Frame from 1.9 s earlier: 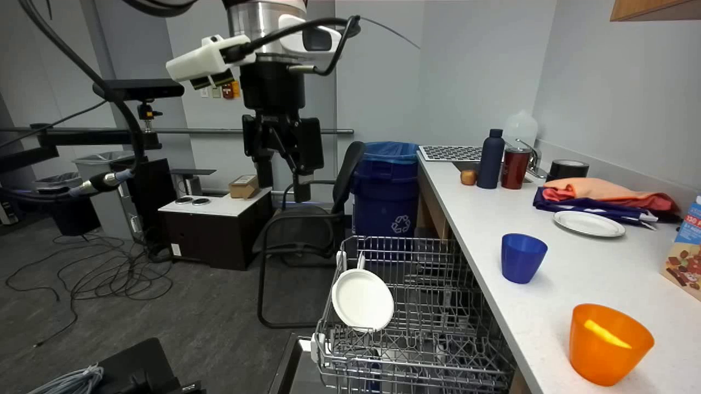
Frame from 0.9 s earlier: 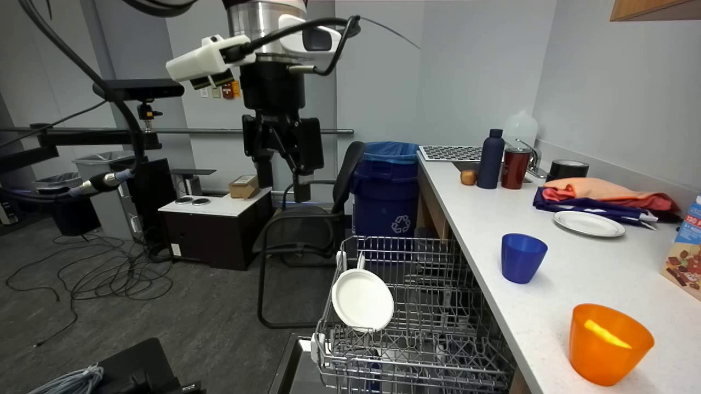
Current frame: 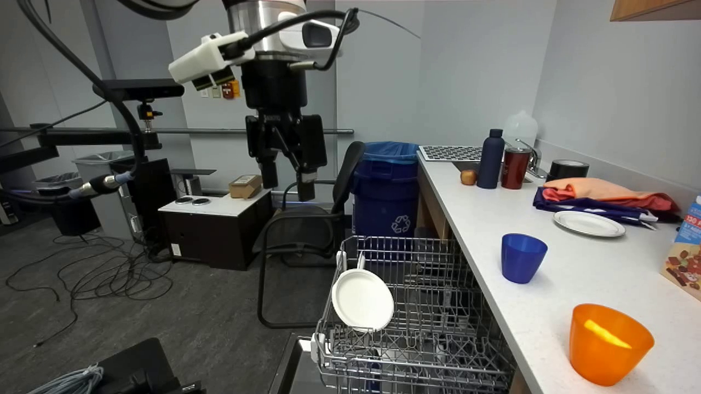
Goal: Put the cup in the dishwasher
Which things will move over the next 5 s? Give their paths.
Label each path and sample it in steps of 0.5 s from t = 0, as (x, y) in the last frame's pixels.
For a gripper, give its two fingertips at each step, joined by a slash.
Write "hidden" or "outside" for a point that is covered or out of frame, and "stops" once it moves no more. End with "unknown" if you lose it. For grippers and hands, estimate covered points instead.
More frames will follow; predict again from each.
gripper: (305, 198)/(272, 187) (372, 198)/(336, 189) (397, 208)/(359, 199) (408, 210)/(368, 202) (490, 209)/(439, 204) (511, 210)/(462, 201) (521, 207)/(473, 197) (511, 220)/(464, 209) (510, 232)/(465, 221) (515, 230)/(469, 221) (528, 229)/(482, 222)

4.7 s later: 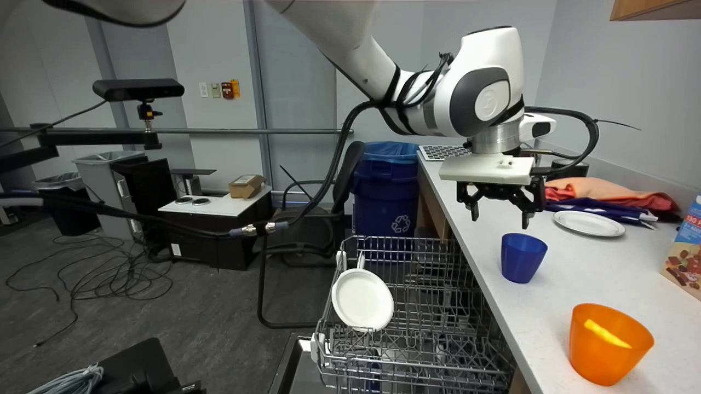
blue plastic cup: (522, 257) (522, 257) (522, 257) (522, 258) (515, 259) (508, 256) (489, 244) (458, 228) (444, 224) stops
gripper: (523, 227)/(478, 219) (525, 229)/(479, 222) (517, 236)/(471, 225) (511, 250)/(467, 236) (498, 252)/(478, 246) (491, 247)/(489, 246) (479, 238)/(477, 238) (440, 218)/(438, 218) (430, 218)/(428, 217) stops

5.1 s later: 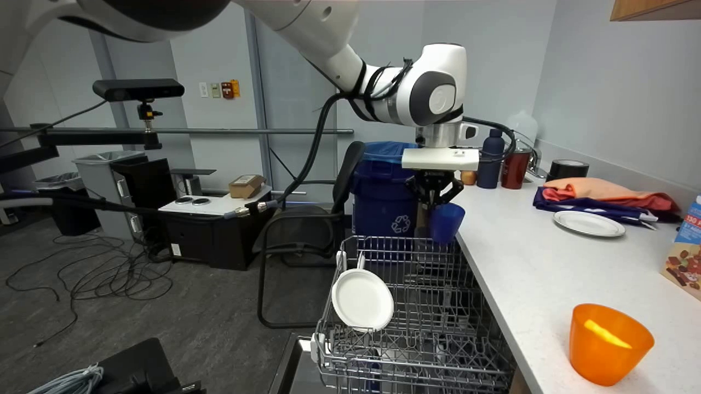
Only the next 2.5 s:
blue plastic cup: (446, 223) (432, 289) (427, 311) stops
gripper: (431, 217)/(430, 217) (435, 218)/(426, 217) (446, 217)/(415, 214) stops

